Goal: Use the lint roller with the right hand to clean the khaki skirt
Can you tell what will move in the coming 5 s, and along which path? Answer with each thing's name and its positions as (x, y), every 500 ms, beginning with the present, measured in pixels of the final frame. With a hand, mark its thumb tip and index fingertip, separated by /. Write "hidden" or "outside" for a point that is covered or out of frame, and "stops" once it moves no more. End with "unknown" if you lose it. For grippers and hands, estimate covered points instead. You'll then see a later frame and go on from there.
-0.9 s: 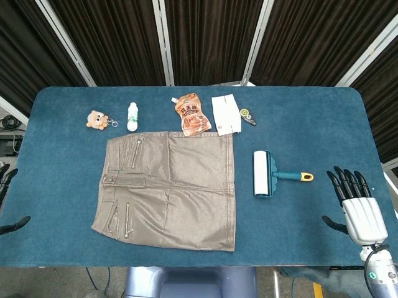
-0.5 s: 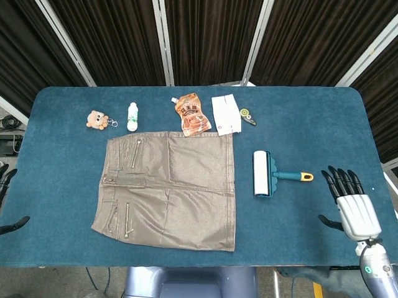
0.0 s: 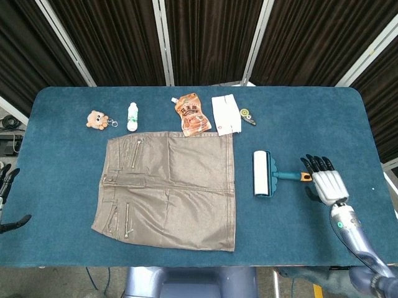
teal lint roller: (275, 174) (275, 174) (275, 174) (272, 172) (239, 171) (193, 195) (195, 199) (222, 183) (218, 187) (198, 200) (204, 196)
right robot hand: (307, 187)/(301, 158) (294, 183)/(287, 156) (293, 183)/(285, 161) (290, 179)/(286, 164) (261, 174)/(254, 160) (209, 188)/(203, 176) (205, 193)/(201, 183) (234, 178)/(230, 167) (228, 182)/(225, 172) (207, 193)/(204, 183) (212, 190)/(210, 179)

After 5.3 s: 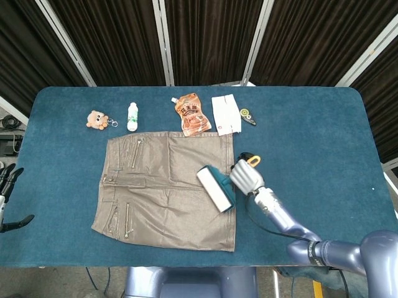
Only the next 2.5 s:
teal lint roller: (224, 183) (212, 193) (198, 204) (227, 190) (261, 177) (270, 175)
right robot hand: (233, 178)/(231, 167) (221, 188)/(219, 178) (206, 198)/(204, 188) (236, 185)/(234, 175) (272, 174)/(270, 164) (294, 182)/(287, 154)

